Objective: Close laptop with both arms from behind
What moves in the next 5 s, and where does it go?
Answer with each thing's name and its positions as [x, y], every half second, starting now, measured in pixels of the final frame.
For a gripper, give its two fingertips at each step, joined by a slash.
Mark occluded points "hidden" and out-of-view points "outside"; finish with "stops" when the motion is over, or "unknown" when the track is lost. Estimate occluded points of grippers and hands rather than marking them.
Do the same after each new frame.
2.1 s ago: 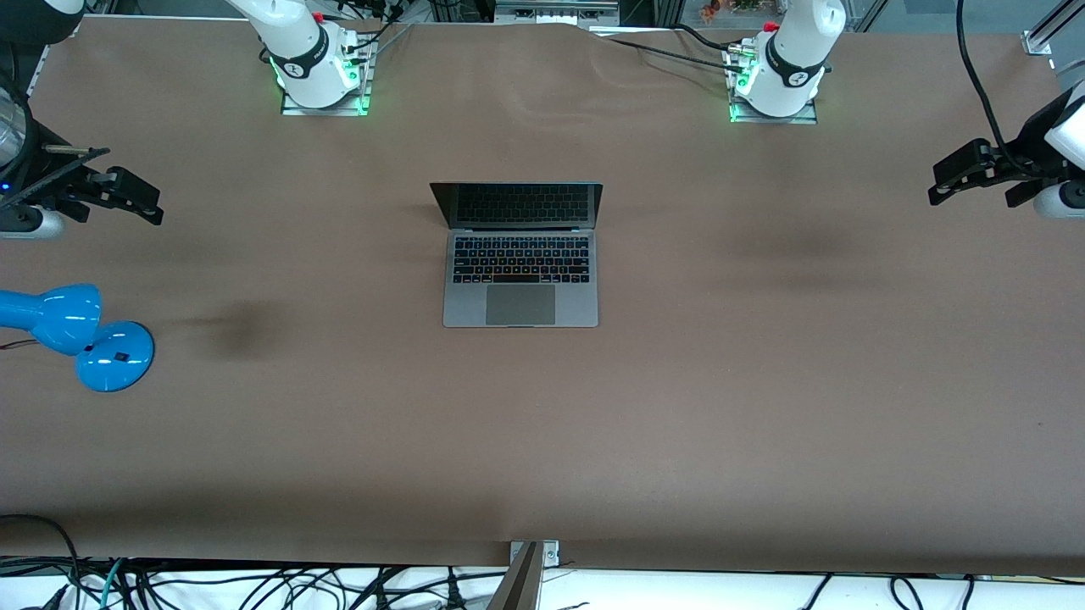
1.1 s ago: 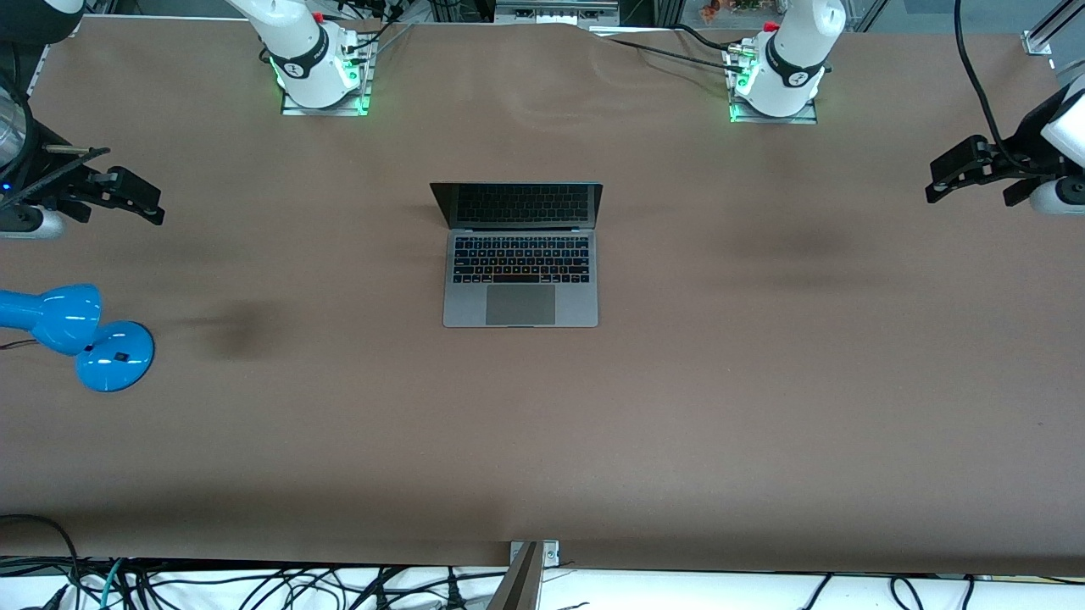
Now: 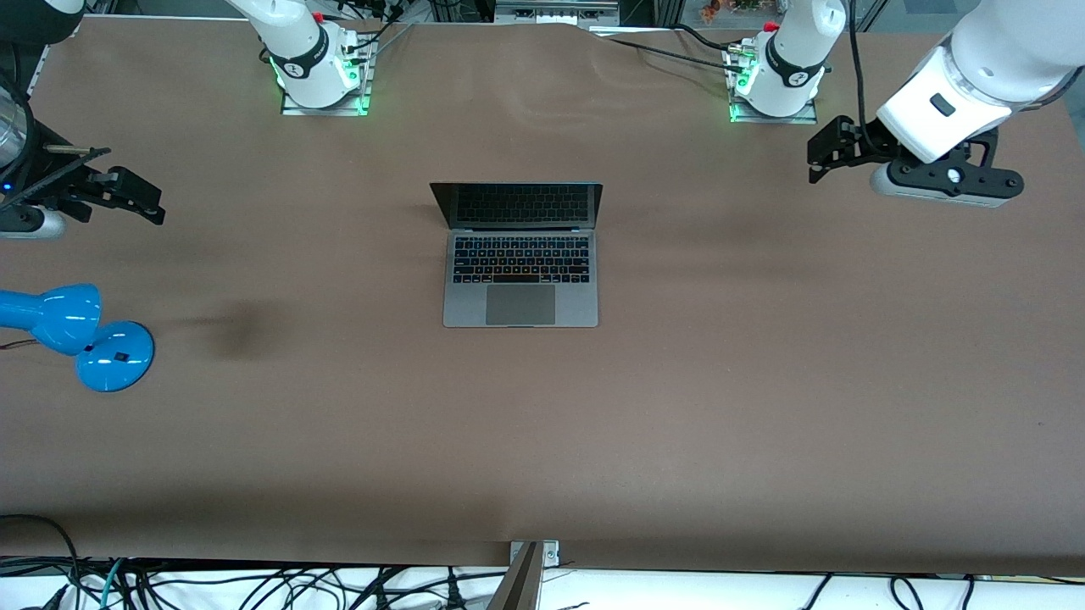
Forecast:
robot's left gripper: [813, 177]/[883, 185] [773, 171]/[839, 179] [748, 163]/[814, 171] [719, 150]/[784, 156] [653, 142]/[713, 144] [609, 144]/[663, 147] [578, 155]/[629, 153] [566, 148]/[596, 146] [574, 153]/[575, 153] [582, 175]/[582, 175] [584, 198]/[585, 198]
robot's right gripper: [92, 216]/[159, 219] [94, 214]/[161, 216] [98, 212]/[165, 214] [122, 205]/[188, 203] [186, 182]/[248, 173] [267, 178]/[324, 165] [360, 162]/[413, 152] [411, 156]/[430, 152] [437, 161]/[438, 161] [448, 176]/[448, 176] [447, 200]/[447, 199]

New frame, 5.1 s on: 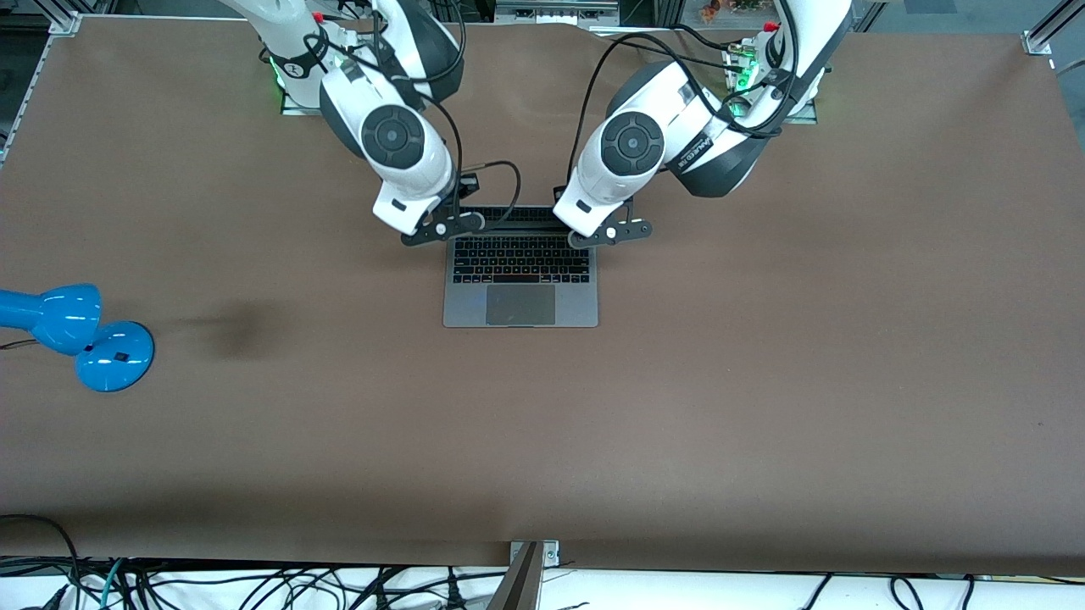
robot's left gripper: [585, 200]/[585, 200] [589, 219]/[590, 219] [592, 238]/[593, 238] [590, 264]/[590, 264] [590, 285]/[591, 285] [589, 297]/[589, 297] [583, 301]/[595, 299] [582, 293]/[625, 283] [633, 249]/[687, 244] [714, 217]/[774, 214] [787, 191]/[851, 193]
robot's right gripper: [447, 203]/[448, 202] [450, 231]/[450, 231] [454, 258]/[455, 258] [451, 279]/[452, 279] [452, 295]/[452, 295] [452, 296]/[452, 296] [449, 315]/[463, 313] [374, 321]/[423, 321] [279, 326]/[331, 332] [179, 340]/[238, 342] [98, 266]/[166, 269]

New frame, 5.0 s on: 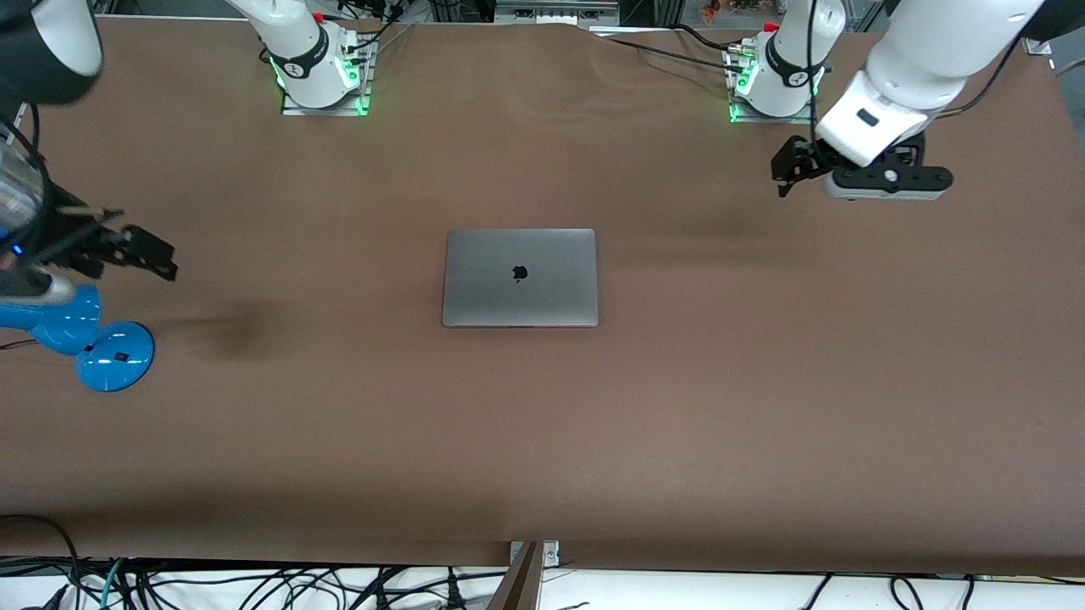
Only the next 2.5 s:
robot's left gripper: [784, 192]/[848, 193] [844, 195]/[912, 199] [842, 211]/[913, 216] [856, 206]/[932, 212] [846, 201]/[922, 206] [853, 199]/[928, 204]
robot's right gripper: [101, 270]/[169, 273] [74, 203]/[141, 208] [96, 203]/[163, 206] [102, 210]/[168, 213] stops

